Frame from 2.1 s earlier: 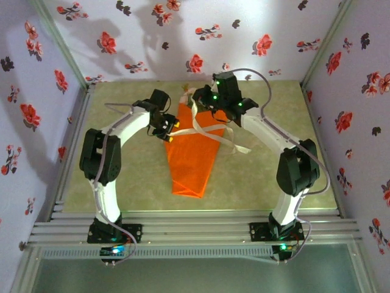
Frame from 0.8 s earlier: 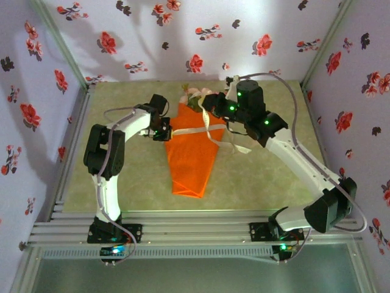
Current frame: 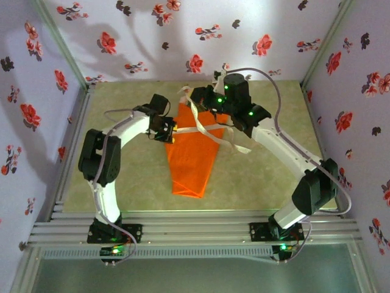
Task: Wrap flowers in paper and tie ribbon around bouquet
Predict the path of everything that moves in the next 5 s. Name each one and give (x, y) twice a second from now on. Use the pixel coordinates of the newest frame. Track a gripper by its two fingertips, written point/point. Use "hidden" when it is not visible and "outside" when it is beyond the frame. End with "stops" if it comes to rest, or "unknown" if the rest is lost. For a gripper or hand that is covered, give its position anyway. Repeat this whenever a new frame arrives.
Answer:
cream ribbon: (208, 128) (208, 128) (207, 128) (208, 131) (210, 137) (209, 138) (211, 141) (210, 139) stops
robot's left gripper: (173, 139)/(175, 131) (169, 137)/(169, 126) (170, 132)/(170, 132) (180, 131)/(180, 131) (182, 131)/(182, 131) (179, 137)/(179, 137) stops
robot's right gripper: (189, 95)/(190, 95) (189, 95)/(190, 96) (190, 96)/(190, 97) (190, 100)/(190, 100) (192, 110)/(193, 111) (193, 129)/(194, 129) (195, 138)/(196, 138) (192, 126)/(200, 129) (188, 140)/(197, 143) (185, 136)/(190, 144) (188, 142)/(190, 147)

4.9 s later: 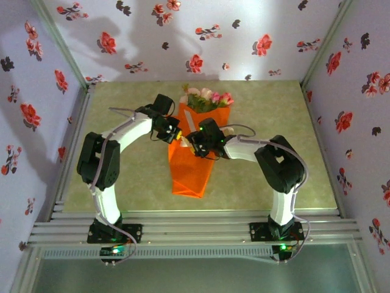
cream ribbon: (207, 139) (208, 140) (214, 145) (212, 142) (210, 140) (210, 141) stops
robot's left gripper: (180, 135)/(180, 135) (180, 135)/(180, 135) (181, 136)/(181, 136) (181, 136)/(181, 136) (182, 133)/(182, 133) (183, 132)/(183, 132) (182, 133)/(182, 133) (181, 133)/(181, 133) (172, 137)/(180, 130) (175, 145)/(184, 143) (177, 145)/(184, 144)
robot's right gripper: (187, 140)/(191, 148) (191, 143)/(191, 143) (201, 139)/(202, 139) (197, 132)/(197, 132) (195, 128)/(195, 128) (192, 134)/(192, 134) (192, 142)/(193, 142) (191, 135)/(191, 135) stops

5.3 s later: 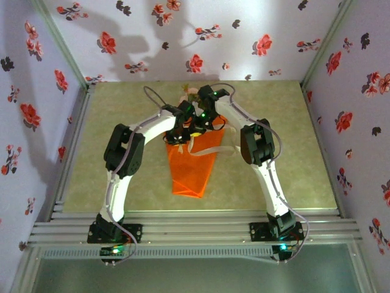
cream ribbon: (208, 143) (210, 143) (211, 143) (211, 144) (206, 141) (193, 138) (182, 138) (184, 141) (189, 142) stops
robot's left gripper: (179, 144)/(181, 144) (178, 142)/(178, 142) (177, 143)/(177, 143) (178, 140)/(178, 140) (176, 129)/(176, 129) (152, 126)/(152, 126) (111, 133)/(111, 133) (105, 150)/(111, 142) (151, 156)/(155, 143) (167, 154)/(167, 142) (166, 142)/(166, 142)
robot's right gripper: (190, 136)/(191, 136) (188, 134)/(194, 135) (212, 115)/(219, 122) (205, 128)/(209, 135) (208, 131)/(210, 133) (214, 130)/(214, 131) (225, 132)/(225, 132) (226, 133)/(226, 134) (225, 132)/(225, 133) (224, 133)/(224, 133) (225, 129)/(226, 130)

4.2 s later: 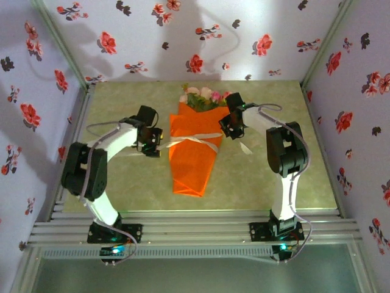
flower bouquet in orange paper: (197, 139) (196, 139) (196, 139) (196, 138) (198, 137) (200, 132) (204, 125) (206, 121) stops
cream ribbon: (190, 142) (188, 140) (187, 139) (186, 138) (187, 138) (191, 139) (198, 141) (203, 143) stops
robot's left gripper: (159, 153)/(161, 139) (168, 149)/(169, 144) (164, 138)/(164, 138) (159, 130)/(159, 130) (155, 129)/(155, 129) (153, 130)/(153, 130) (146, 134)/(146, 134) (143, 136)/(143, 136) (147, 142)/(146, 134) (185, 151)/(186, 138) (189, 143)/(189, 143)
robot's right gripper: (225, 133)/(225, 134) (224, 133)/(224, 133) (228, 128)/(229, 128) (243, 134)/(243, 135) (250, 135)/(250, 135) (262, 140)/(262, 140) (277, 144)/(277, 144) (284, 147)/(284, 147) (283, 145)/(284, 145) (284, 145)/(284, 146) (274, 142)/(277, 150)

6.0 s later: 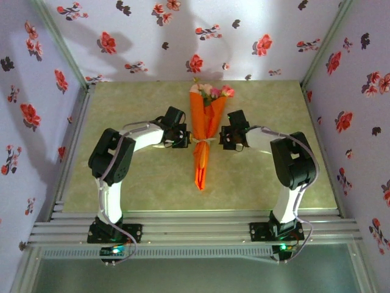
flower bouquet in orange paper: (207, 122) (210, 119) (209, 120) (209, 120) (213, 123) stops
cream ribbon: (204, 143) (203, 141) (201, 142) (201, 144) (199, 146) (198, 146) (198, 146) (199, 145) (208, 142) (218, 141) (224, 140)
robot's left gripper: (191, 139)/(191, 139) (185, 135)/(185, 135) (182, 137)/(182, 137) (181, 138)/(181, 138) (171, 144)/(172, 133) (173, 150)/(175, 138) (171, 153)/(172, 145) (170, 142)/(170, 142) (191, 132)/(191, 132) (212, 127)/(212, 127) (222, 119)/(222, 119)
robot's right gripper: (220, 139)/(220, 140) (230, 140)/(230, 140) (234, 141)/(234, 142) (235, 143)/(235, 143) (240, 143)/(240, 144) (240, 145)/(240, 146) (240, 145)/(240, 146) (240, 145)/(240, 145) (238, 141)/(238, 142) (236, 144)/(236, 145) (234, 142)/(234, 142)

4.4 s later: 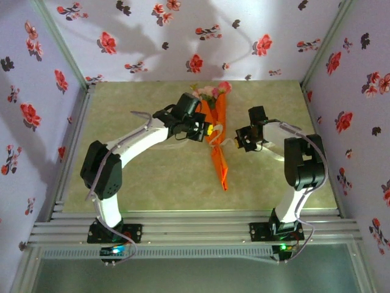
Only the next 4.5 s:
cream ribbon: (217, 141) (223, 140) (229, 140) (239, 141) (247, 143) (247, 143) (248, 137) (239, 127) (222, 127) (228, 132)
robot's left gripper: (211, 129)/(211, 129) (218, 120)/(218, 120) (238, 124)/(238, 124) (233, 135)/(233, 135) (231, 130)/(231, 130) (231, 130)/(231, 130) (230, 131)/(230, 131) (230, 131)/(230, 131) (230, 133)/(230, 133) (231, 148)/(231, 148)
robot's right gripper: (236, 144)/(237, 144) (234, 142)/(235, 142) (231, 142)/(231, 142) (232, 138)/(234, 144) (276, 134)/(279, 142) (268, 140)/(272, 147) (274, 126)/(274, 126) (239, 82)/(239, 82) (188, 108)/(188, 109) (184, 124)/(193, 128)

